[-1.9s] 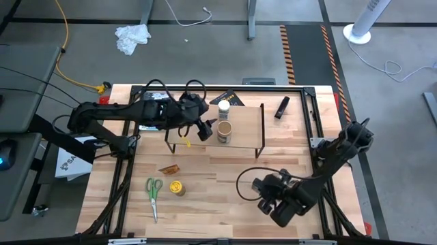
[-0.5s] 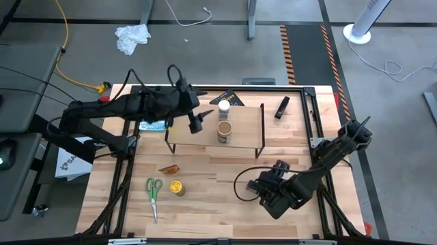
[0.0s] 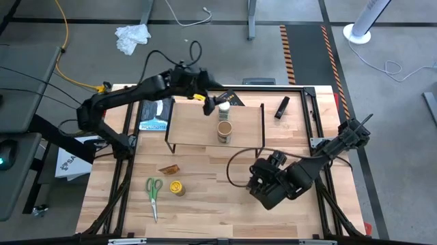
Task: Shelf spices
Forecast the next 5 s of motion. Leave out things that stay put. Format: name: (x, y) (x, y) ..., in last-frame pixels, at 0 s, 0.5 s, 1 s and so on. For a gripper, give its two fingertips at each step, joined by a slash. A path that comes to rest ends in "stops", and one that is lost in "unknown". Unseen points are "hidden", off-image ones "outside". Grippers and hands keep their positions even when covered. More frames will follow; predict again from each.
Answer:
white-capped spice jar: (224, 110) (224, 110) (224, 110) (224, 109) (208, 112) (175, 134) (191, 172) hidden hidden (205, 179) (205, 179)
robot's left gripper: (224, 88)/(227, 100) (227, 96)/(228, 109) (226, 101)/(226, 114) (227, 104)/(226, 114) (218, 86)/(218, 96) (174, 137)/(172, 147) (199, 167)/(198, 177) (210, 176)/(208, 185) (212, 173)/(210, 187) (212, 145)/(213, 161) (218, 119)/(222, 134)
robot's right gripper: (251, 178)/(260, 165) (246, 175)/(257, 163) (245, 175)/(255, 164) (245, 175)/(255, 163) (245, 175)/(256, 162) (243, 160)/(253, 147) (255, 155)/(263, 141) (264, 154)/(272, 141) (264, 154)/(271, 140) (263, 151)/(271, 137) (263, 151)/(271, 137)

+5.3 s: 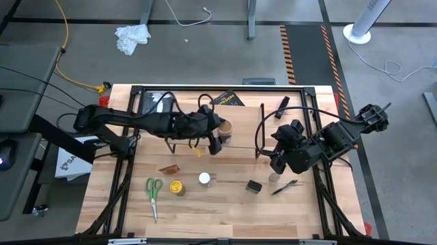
tan-lidded spice canister: (224, 131) (225, 129) (225, 129) (225, 130) (216, 137) (190, 170) (188, 163) (187, 163) (189, 164) (193, 167) (193, 167)
robot's left gripper: (225, 120)/(230, 135) (225, 116)/(232, 131) (225, 114)/(232, 128) (227, 119)/(233, 133) (219, 127)/(222, 141) (196, 161)/(198, 176) (189, 155)/(194, 166) (187, 155)/(194, 164) (188, 156)/(197, 169) (193, 149)/(200, 165) (185, 142)/(189, 151)
robot's right gripper: (263, 151)/(271, 136) (262, 149)/(271, 135) (262, 149)/(271, 134) (262, 148)/(271, 134) (262, 148)/(271, 134) (250, 160)/(255, 147) (248, 162)/(254, 150) (248, 163)/(253, 150) (247, 162)/(253, 150) (248, 159)/(254, 147) (260, 157)/(261, 155)

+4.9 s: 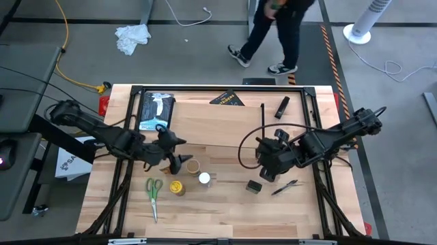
wooden shelf with black legs: (215, 126) (216, 126) (215, 124) (214, 120) (217, 114) stops
robot's left gripper: (186, 142)/(192, 155) (186, 145)/(186, 146) (192, 156)/(192, 156) (194, 145)/(194, 145) (195, 140)/(195, 140) (167, 150)/(167, 150) (166, 166)/(166, 166) (172, 170)/(172, 170) (174, 176)/(174, 176) stops
robot's right gripper: (258, 159)/(261, 152) (258, 172)/(258, 172) (252, 157)/(252, 157) (250, 145)/(250, 145) (245, 145)/(245, 145) (250, 162)/(250, 162) (251, 167)/(251, 167) (224, 169)/(224, 169) (220, 177)/(220, 177) (215, 176)/(215, 176) (204, 182)/(204, 182)

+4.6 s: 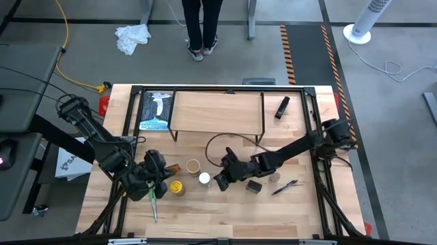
white-capped spice jar: (205, 179) (197, 178) (193, 176) stops
black spice tin: (254, 186) (254, 186) (254, 186) (254, 186) (254, 186) (254, 187) (252, 188) (247, 189) (230, 189) (218, 187) (206, 185)
robot's left gripper: (175, 173)/(175, 173) (175, 173)/(175, 173) (176, 173)/(176, 173) (177, 169)/(177, 169) (178, 167)/(178, 167) stops
robot's right gripper: (214, 178)/(214, 178) (201, 183)/(201, 183) (204, 179)/(204, 179) (200, 158)/(200, 158) (193, 163)/(193, 163) (234, 167)/(234, 167) (259, 182)/(259, 182) (237, 196)/(237, 196) (239, 186)/(239, 186) (239, 208)/(239, 208) (214, 192)/(214, 192)

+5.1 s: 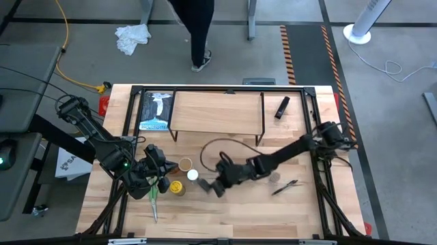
robot's left gripper: (178, 165)/(178, 165) (178, 164)/(178, 164) (180, 160)/(180, 160) (181, 157)/(181, 157) (157, 157)/(157, 157) (160, 157)/(160, 157) (167, 164)/(167, 164) (173, 169)/(173, 169) (170, 163)/(170, 163) (167, 137)/(167, 137) (159, 107)/(159, 107)
robot's right gripper: (209, 187)/(209, 187) (217, 185)/(217, 185) (210, 183)/(210, 183) (209, 184)/(209, 184) (209, 179)/(209, 179) (205, 181)/(205, 181) (210, 171)/(210, 171) (212, 169)/(212, 169) (214, 167)/(214, 167) (241, 151)/(241, 151) (250, 124)/(250, 124)

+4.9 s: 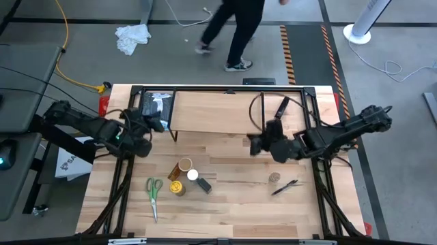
wooden shelf with black legs: (217, 114) (217, 114) (217, 114) (217, 114) (217, 114) (218, 115) (221, 119) (222, 124) stops
robot's left gripper: (161, 111)/(161, 111) (157, 101)/(157, 101) (166, 84)/(166, 84) (179, 74)/(179, 74) (184, 80)/(184, 80) (183, 87)/(183, 87) (187, 91)/(187, 91) (186, 94)/(186, 94) (181, 75)/(181, 75) (179, 83)/(179, 83) (180, 89)/(180, 89)
robot's right gripper: (247, 135)/(247, 135) (253, 96)/(253, 96) (263, 87)/(263, 87) (254, 81)/(254, 81) (255, 84)/(255, 84) (256, 88)/(256, 88) (256, 97)/(256, 97) (257, 104)/(257, 104) (257, 84)/(257, 84) (272, 124)/(272, 124) (282, 177)/(282, 177)

